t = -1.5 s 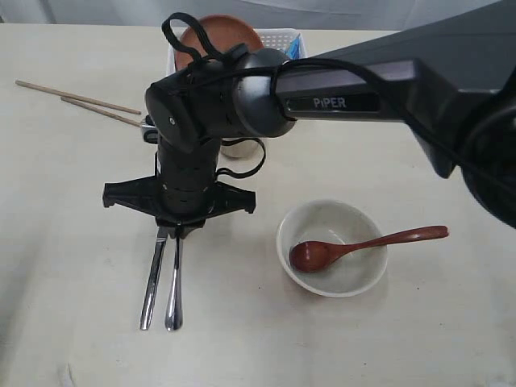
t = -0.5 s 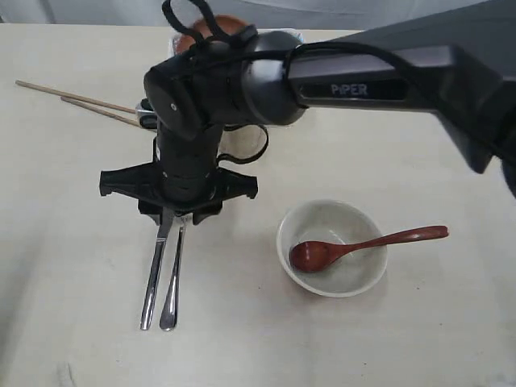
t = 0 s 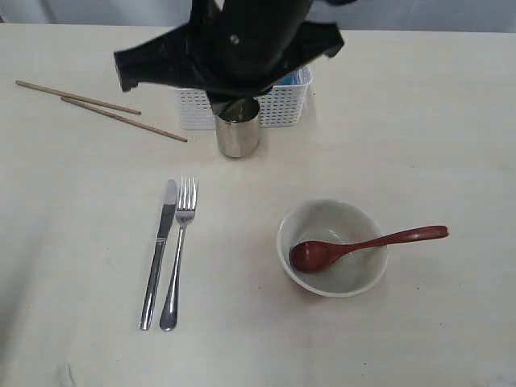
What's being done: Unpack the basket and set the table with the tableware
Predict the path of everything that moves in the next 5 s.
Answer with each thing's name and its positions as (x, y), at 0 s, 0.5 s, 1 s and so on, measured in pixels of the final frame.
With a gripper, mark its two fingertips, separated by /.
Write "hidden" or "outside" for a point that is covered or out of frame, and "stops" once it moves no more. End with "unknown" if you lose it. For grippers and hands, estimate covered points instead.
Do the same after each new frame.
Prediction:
brown plate: hidden hidden (220, 58) (220, 58) (220, 58) (220, 58) (219, 52) (217, 44) (216, 24) (260, 63) (303, 101)
blue chip bag: (281, 67) (281, 67) (281, 67) (281, 67) (281, 67) (281, 67) (277, 67) (272, 68) stops
white plastic basket: (239, 79) (239, 79) (239, 79) (239, 79) (239, 79) (239, 79) (233, 76) (225, 73) (220, 70) stops
robot's right gripper: (216, 107)/(216, 107) (280, 28)/(280, 28) (249, 76)/(255, 77) (238, 112)/(271, 114) (238, 33)/(273, 32) (248, 49)/(275, 41) (237, 64)/(263, 56) (242, 60)/(251, 57) (246, 14)/(253, 12) outside (402, 62)/(411, 63)

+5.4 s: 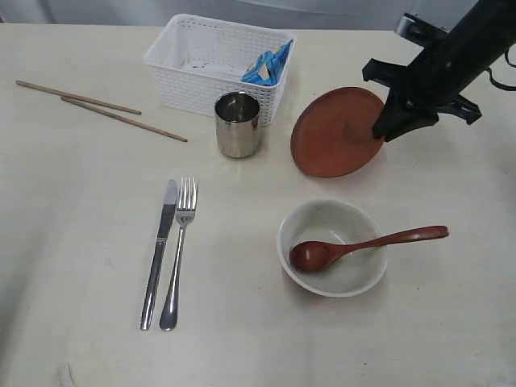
brown plate: (338, 132) (331, 142) (324, 151) (319, 156) (315, 159) (319, 157) (323, 155) stops
steel cup: (238, 124) (238, 124) (238, 124) (238, 124) (238, 124) (238, 124) (238, 124) (238, 124) (238, 124) (227, 116) (223, 121)
robot's right gripper: (375, 136)/(382, 139) (369, 137)/(386, 143) (363, 119)/(392, 129) (354, 169)/(379, 173) (358, 159)/(363, 160) (358, 136)/(362, 137) (363, 143)/(377, 144) (320, 95)/(348, 97) (246, 118)/(275, 116) (222, 100)/(249, 100) (235, 115)/(261, 115)

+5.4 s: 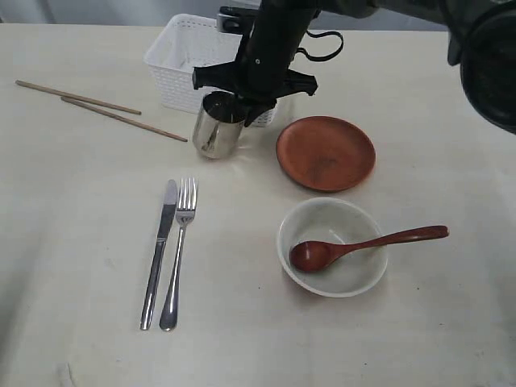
steel cup: (219, 125) (208, 140) stops
blue chip bag: hidden (268, 68) (268, 68) (263, 69) (256, 70) (250, 70) (247, 69) (248, 70) (237, 48) (255, 44) (331, 91)
white plastic basket: (220, 70) (220, 70) (220, 70) (216, 69) (212, 68) (207, 67) (205, 66) (207, 68) stops
robot's right gripper: (236, 123)/(240, 123) (224, 138)/(228, 137) (216, 128)/(236, 122) (231, 49)/(272, 35) (251, 72)/(280, 70) (239, 74)/(268, 73) (228, 51)/(257, 53) (227, 74)/(260, 76) (244, 79)/(244, 79) outside (355, 63)/(356, 63)

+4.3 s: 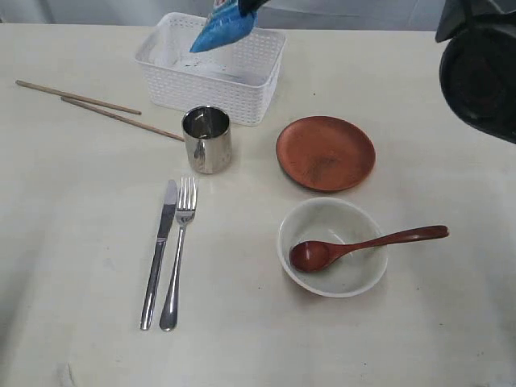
blue chip bag: (224, 25) (301, 72) (338, 110) (316, 135) (314, 149) (316, 153) (319, 155) stops
robot's right gripper: (242, 13)/(243, 13) (318, 24)/(319, 24) (340, 129)/(341, 129) (335, 132)/(336, 132) (325, 142)/(335, 141) (329, 128)/(366, 121) (330, 127)/(330, 127) (328, 152)/(328, 152) (336, 88)/(336, 88) outside outside

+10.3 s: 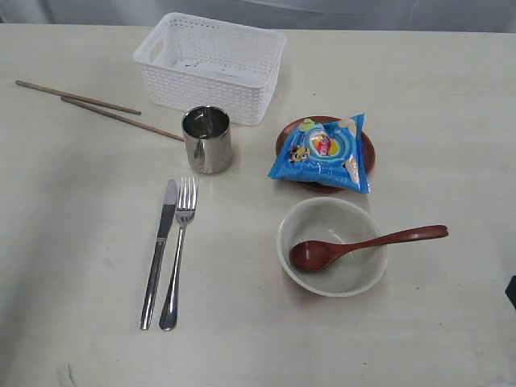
wooden chopstick: (78, 98) (78, 98) (78, 98) (78, 98) (78, 98) (78, 98) (73, 104) stops
wooden chopstick: (124, 119) (124, 119) (124, 119) (124, 119) (124, 119) (124, 119) (122, 114) (115, 125) (85, 163) stops
robot's left gripper: outside (65, 118)/(86, 118) (76, 89)/(118, 93) (82, 79)/(106, 98) (99, 88)/(100, 115) (100, 98)/(99, 124) (99, 120)/(99, 120) (97, 132)/(97, 132) (53, 168)/(53, 168) (98, 146)/(102, 161) (107, 134)/(111, 158)

